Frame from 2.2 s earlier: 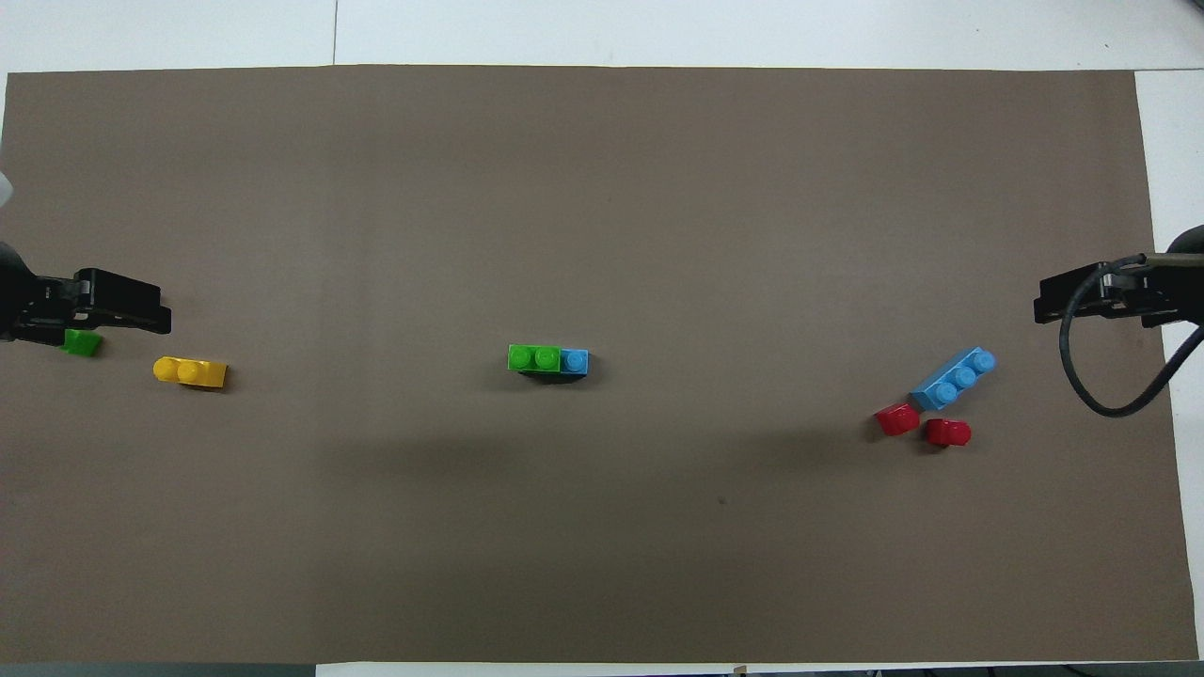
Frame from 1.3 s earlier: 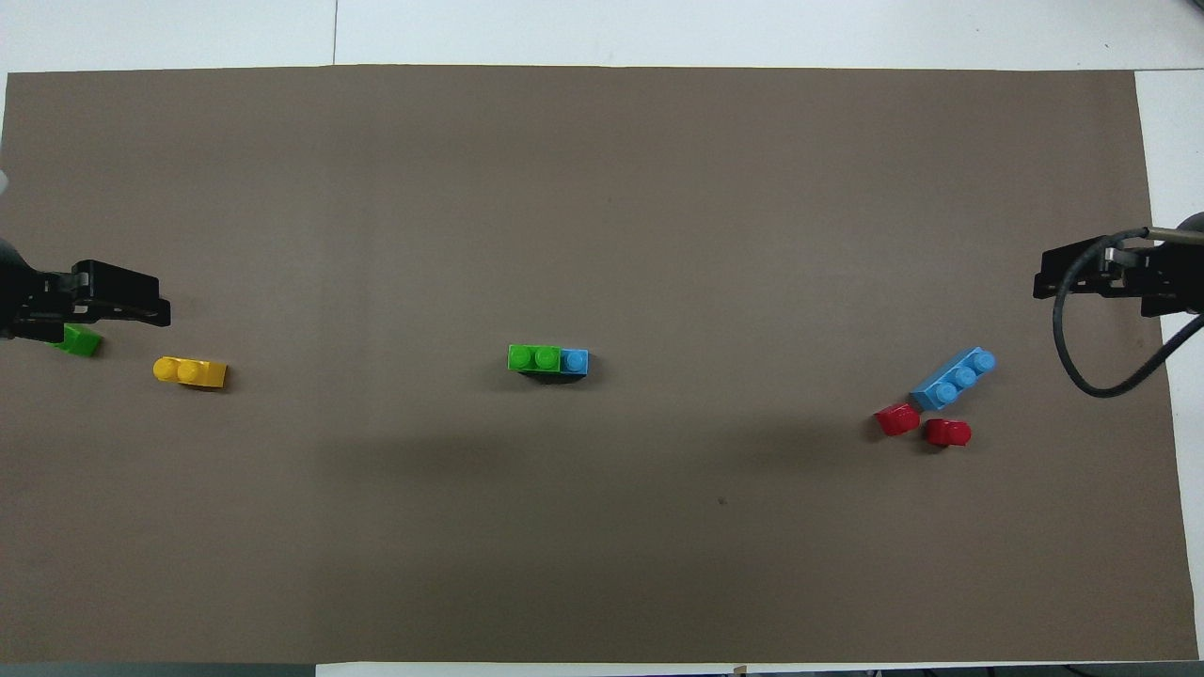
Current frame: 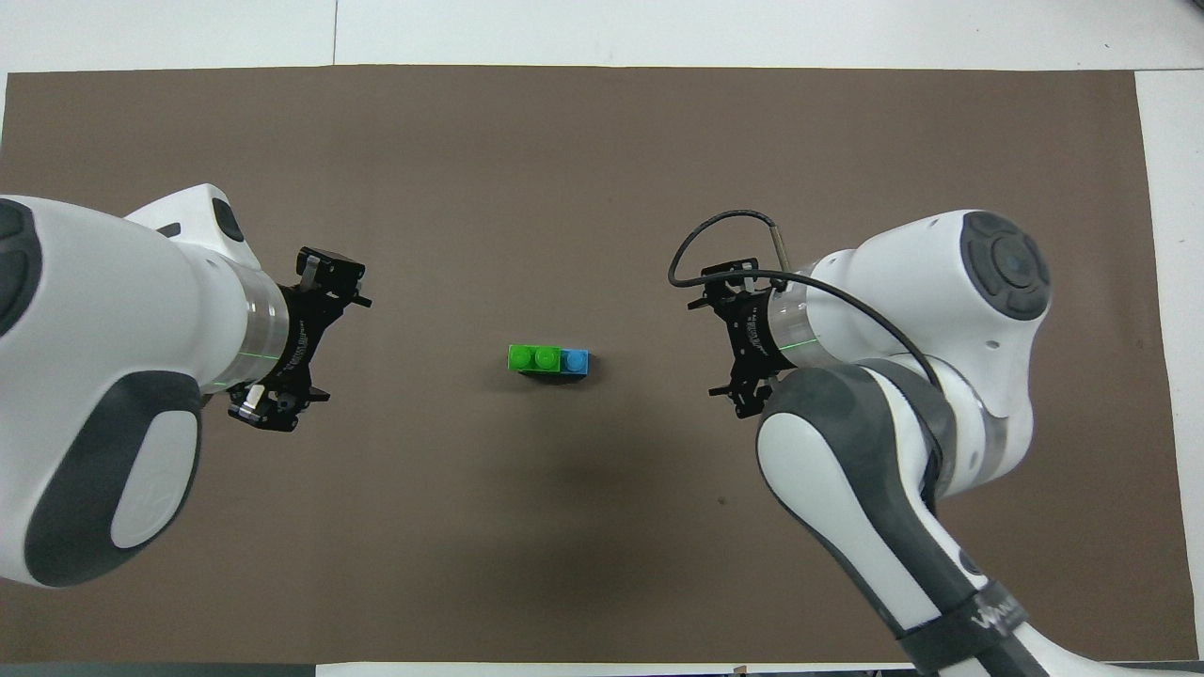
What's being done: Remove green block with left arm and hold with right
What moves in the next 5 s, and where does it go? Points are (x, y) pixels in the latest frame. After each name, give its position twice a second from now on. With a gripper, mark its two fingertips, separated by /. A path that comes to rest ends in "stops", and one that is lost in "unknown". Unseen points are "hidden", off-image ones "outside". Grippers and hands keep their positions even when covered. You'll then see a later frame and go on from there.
green block: (534, 357) (534, 357) (534, 357) (534, 357) (534, 357) (534, 358) (534, 361) (534, 361) (530, 356) (523, 348) (431, 328)
long blue block: (551, 363) (551, 363) (551, 363) (551, 363) (551, 363) (551, 363) (551, 363) (551, 363) (550, 362) (549, 361) (622, 322)
robot's left gripper: (356, 300)/(318, 386) (425, 320)/(417, 407) (479, 321)/(485, 399) (493, 309)/(504, 383) (497, 304)/(510, 376) (503, 310)/(516, 380) (509, 323)/(522, 391) (517, 328)/(529, 394) (523, 346)/(527, 372) (509, 334)/(513, 361) (425, 312)/(427, 342)
robot's right gripper: (716, 386)/(696, 308) (643, 385)/(637, 312) (593, 396)/(593, 327) (582, 394)/(585, 328) (575, 394)/(577, 334) (573, 382)/(574, 346) (573, 376)/(573, 352) (573, 376)/(573, 352) (573, 375)/(574, 351) (572, 371)/(573, 347) (597, 350)/(598, 325)

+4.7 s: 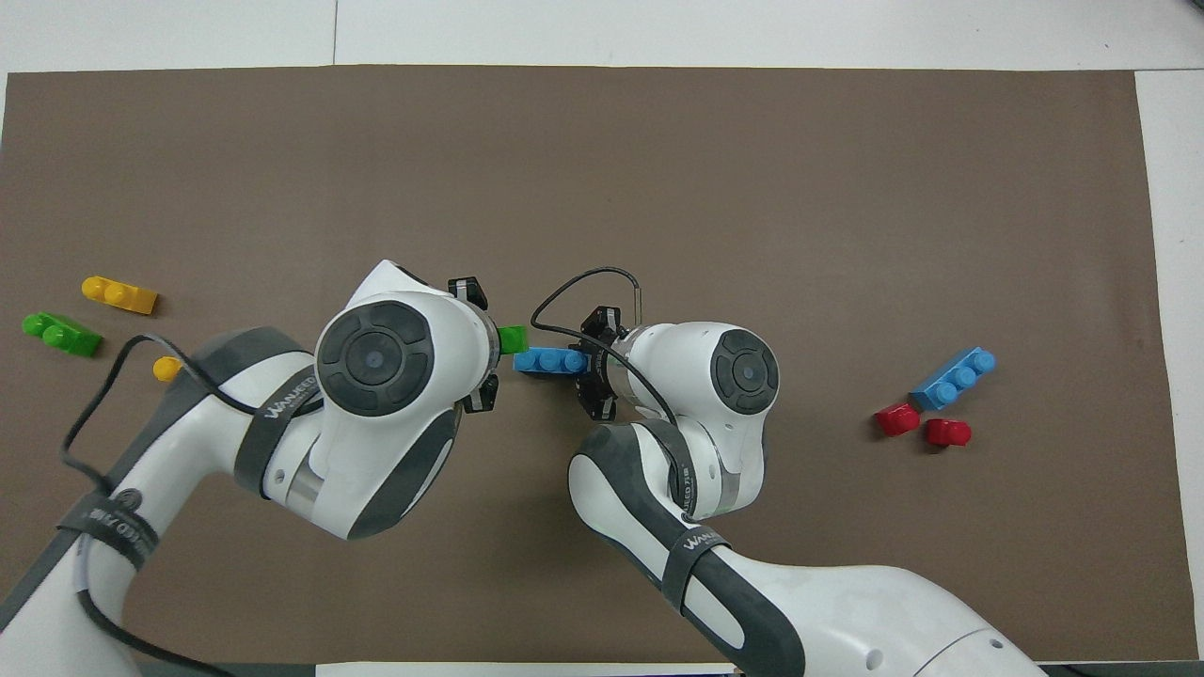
green block: (499, 338) (401, 323) (280, 313) (214, 298) (214, 282) (235, 269) stops
long blue block: (549, 361) (655, 305) (803, 282) (876, 289) (887, 300) (905, 308) stops
robot's left gripper: (484, 325)/(488, 353) (391, 304)/(391, 336) (272, 287)/(264, 317) (198, 278)/(187, 306) (211, 257)/(201, 281) (233, 247)/(223, 270) (236, 247)/(226, 269) (237, 234)/(209, 285) (219, 213)/(178, 268) (183, 229)/(114, 275) (133, 256)/(37, 283)
robot's right gripper: (573, 372)/(574, 348) (648, 321)/(647, 296) (847, 285)/(843, 260) (901, 298)/(897, 274) (904, 310)/(900, 286) (921, 318)/(918, 293) (927, 320)/(918, 254) (943, 308)/(921, 232) (1011, 332)/(959, 257) (1124, 308)/(1032, 278) (1150, 298)/(1053, 292)

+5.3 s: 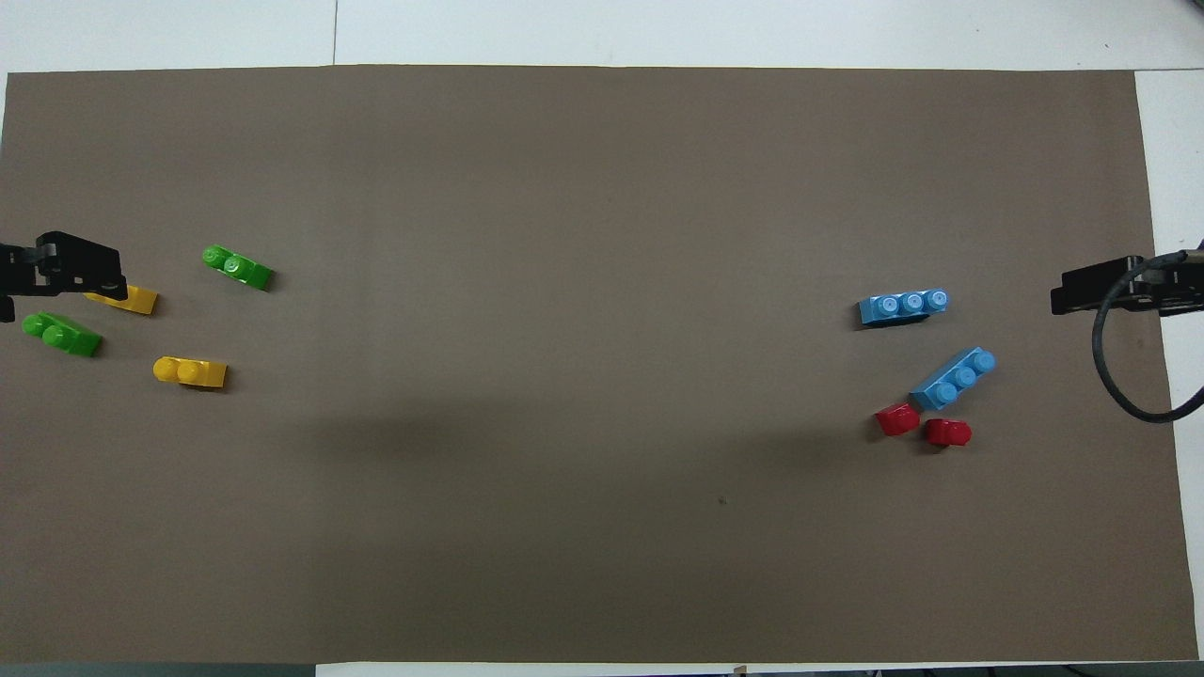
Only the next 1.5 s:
robot's left gripper: (112, 289)/(6, 309) (108, 315)/(0, 328) stops

